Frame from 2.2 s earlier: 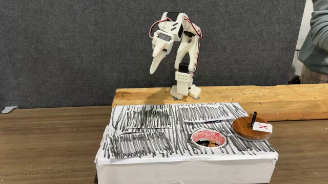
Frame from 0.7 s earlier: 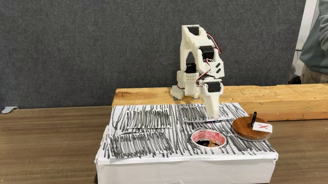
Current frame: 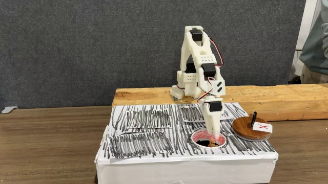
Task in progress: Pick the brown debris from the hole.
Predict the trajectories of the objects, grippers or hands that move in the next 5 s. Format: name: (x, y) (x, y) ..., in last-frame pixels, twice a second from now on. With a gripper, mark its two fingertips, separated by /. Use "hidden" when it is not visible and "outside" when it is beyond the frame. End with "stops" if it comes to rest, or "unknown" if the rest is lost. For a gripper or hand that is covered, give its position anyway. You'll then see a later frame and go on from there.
white robot gripper: (210, 133)/(216, 138) (213, 145)/(220, 149) (210, 135)/(216, 139) (222, 133)/(231, 136) (225, 132)/(235, 135) (222, 133)/(230, 136) (218, 132)/(227, 134) (215, 128)/(222, 129) (212, 132)/(220, 134) (211, 138)/(217, 143) (211, 144)/(218, 147)

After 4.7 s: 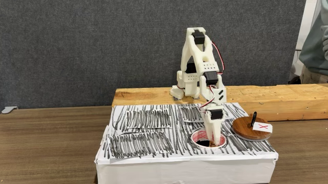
crumpled brown debris: (213, 145) (214, 146) (215, 146) (212, 146) (209, 146) (208, 146) stops
white robot gripper: (211, 141)/(217, 146) (212, 146)/(219, 148) (213, 147)/(215, 148) (216, 123)/(218, 123) (220, 100)/(222, 98) (221, 93)/(226, 88) (220, 91)/(230, 82) (217, 101)/(229, 93) (213, 112)/(223, 109) (207, 120)/(215, 122) (202, 128)/(209, 133)

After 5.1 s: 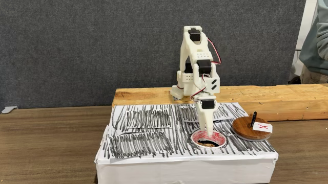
crumpled brown debris: (206, 146) (206, 146) (206, 146) (206, 145) (205, 143) (205, 136) (200, 106) (176, 71) (167, 75) (161, 133) (154, 142)
white robot gripper: (203, 131)/(210, 136) (204, 140)/(211, 144) (204, 143)/(211, 148) (204, 144)/(210, 147) (205, 144)/(208, 146) (205, 138)/(206, 140) (201, 108)/(202, 108) (176, 73)/(176, 70) (171, 64)/(171, 56) (175, 64)/(183, 40) (175, 64)/(183, 40)

